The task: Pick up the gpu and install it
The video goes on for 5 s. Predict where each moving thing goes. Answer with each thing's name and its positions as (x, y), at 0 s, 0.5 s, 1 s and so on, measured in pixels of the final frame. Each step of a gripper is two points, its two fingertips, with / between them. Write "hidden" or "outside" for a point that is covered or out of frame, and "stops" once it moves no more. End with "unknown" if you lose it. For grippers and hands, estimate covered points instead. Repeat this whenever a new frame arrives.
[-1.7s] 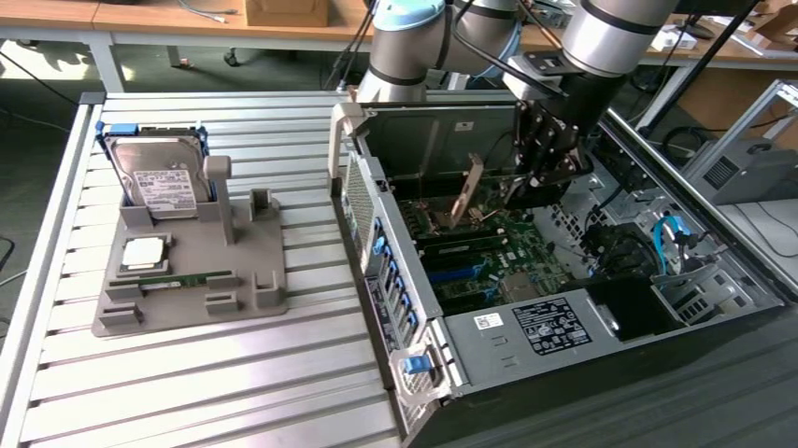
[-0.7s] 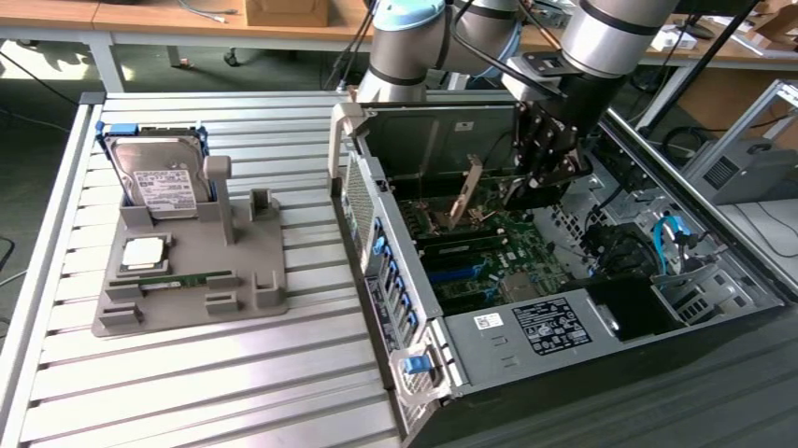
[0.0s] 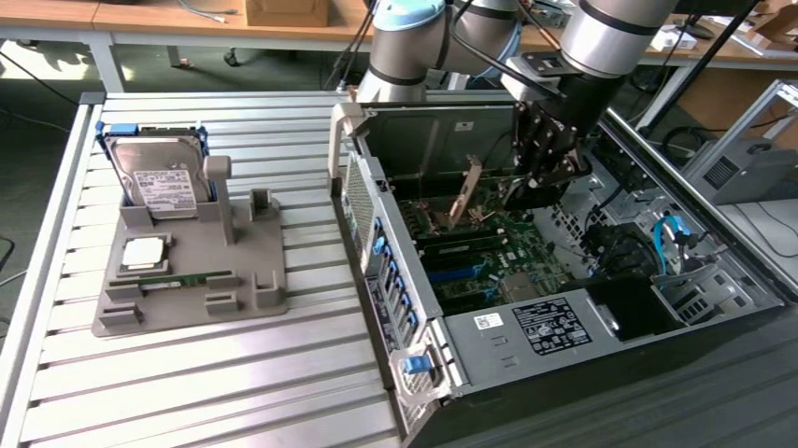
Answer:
graphics card with metal bracket: (509, 190) (508, 191) (506, 193) (504, 196) (504, 197) (502, 201) (501, 204) stops
gripper: (518, 185)/(524, 194) (517, 185)/(523, 194) (513, 188)/(519, 198) (513, 189)/(519, 198) (513, 190)/(519, 199) (512, 194)/(519, 204) (511, 198)/(517, 208) stops

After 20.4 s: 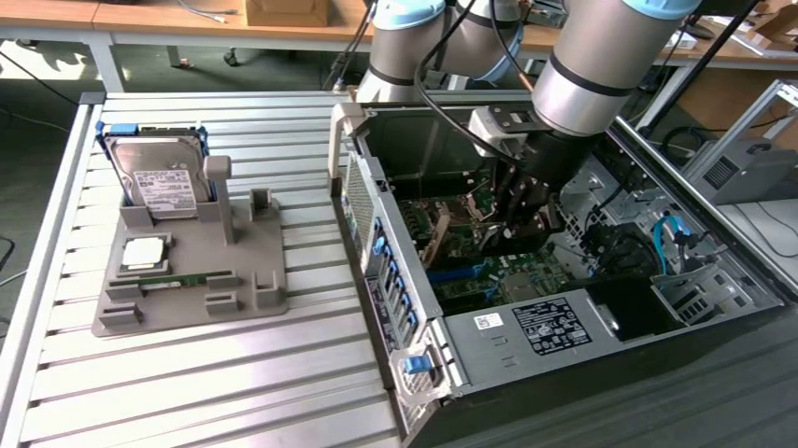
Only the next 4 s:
gripper: (495, 232)/(501, 242) (495, 232)/(501, 243) (492, 245)/(497, 256) (491, 246)/(497, 257) (491, 246)/(497, 257) (490, 246)/(495, 257) (485, 247)/(490, 258) stops

